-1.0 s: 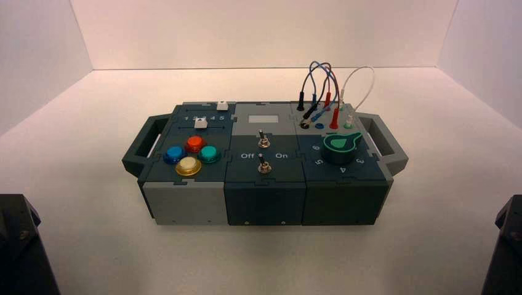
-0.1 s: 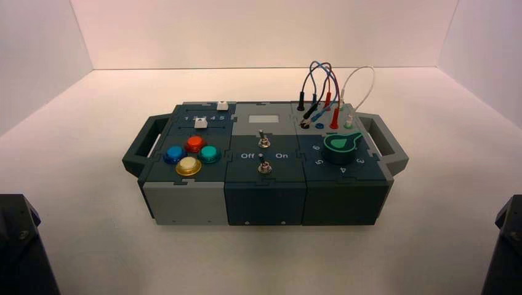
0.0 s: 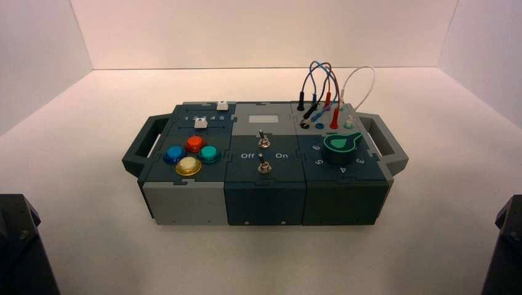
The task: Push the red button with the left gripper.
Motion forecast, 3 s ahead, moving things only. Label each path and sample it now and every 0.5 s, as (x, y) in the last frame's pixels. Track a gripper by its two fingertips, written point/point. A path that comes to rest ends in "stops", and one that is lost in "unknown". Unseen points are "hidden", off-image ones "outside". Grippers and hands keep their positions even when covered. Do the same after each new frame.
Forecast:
left gripper: outside (138, 47)/(141, 44) (178, 99)/(183, 96) (198, 119)/(202, 118) (202, 131)/(207, 130) (197, 138)/(201, 137) (188, 143)/(193, 142)
right gripper: outside (354, 25)/(356, 30) (316, 54)/(320, 58) stops

